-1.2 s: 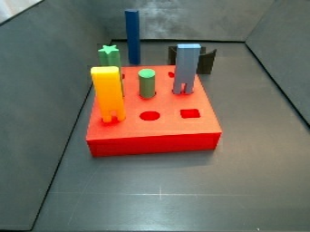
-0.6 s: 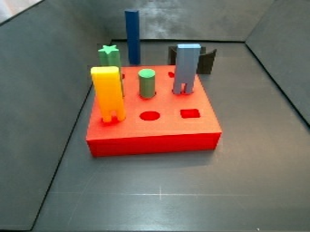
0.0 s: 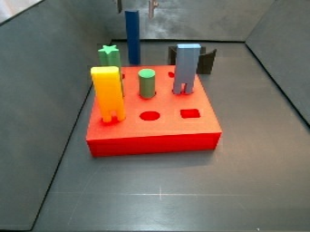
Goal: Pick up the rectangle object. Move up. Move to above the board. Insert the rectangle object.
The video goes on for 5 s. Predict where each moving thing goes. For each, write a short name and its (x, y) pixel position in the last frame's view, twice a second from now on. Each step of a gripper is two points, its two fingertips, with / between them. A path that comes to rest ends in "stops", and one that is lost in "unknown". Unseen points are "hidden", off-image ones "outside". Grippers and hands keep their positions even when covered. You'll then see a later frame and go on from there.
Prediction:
dark blue rectangular block: (133, 37) (133, 37) (133, 37) (133, 37) (134, 36) (134, 31) (138, 19) (151, 5) hidden (157, 1) (156, 3)
gripper: (151, 17)/(122, 14) (149, 23)/(122, 19) (149, 27)/(122, 23) (141, 27)/(128, 25) (141, 27)/(129, 25) (141, 25)/(129, 23) (141, 5)/(128, 4) outside outside outside outside

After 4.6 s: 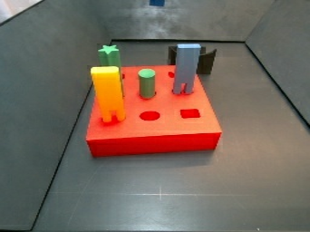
dark blue rectangular block: (157, 1) (156, 4) (155, 6) (170, 10) (194, 18) (214, 39) (212, 59) (201, 72) (198, 73) (195, 80) (192, 88)
gripper: outside outside outside outside outside (235, 22)/(208, 24) (225, 44)/(200, 46) (215, 57)/(192, 60) (214, 57)/(191, 60) (206, 69)/(183, 71) (203, 86)/(182, 87)

